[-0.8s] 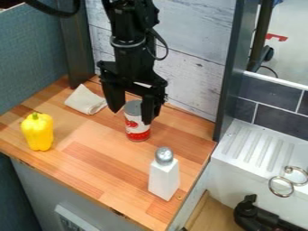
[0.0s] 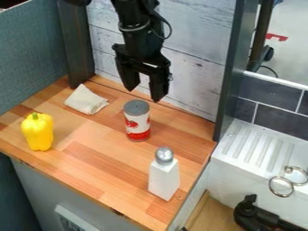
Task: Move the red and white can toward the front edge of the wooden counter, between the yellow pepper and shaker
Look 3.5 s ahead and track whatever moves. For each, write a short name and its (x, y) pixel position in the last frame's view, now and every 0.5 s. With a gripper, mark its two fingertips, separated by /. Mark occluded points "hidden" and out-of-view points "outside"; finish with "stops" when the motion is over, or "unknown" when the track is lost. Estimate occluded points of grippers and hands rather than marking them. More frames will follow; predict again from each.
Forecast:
red and white can: (137, 121) (137, 121) (137, 121) (137, 121) (134, 124) (125, 135) (112, 149) (112, 149)
black robot gripper: (130, 91)/(156, 102) (137, 84)/(160, 95) (139, 89)/(161, 99) (136, 101)/(159, 111) (128, 113)/(152, 124) (111, 127)/(137, 137) (81, 139)/(111, 148) (85, 133)/(115, 141)

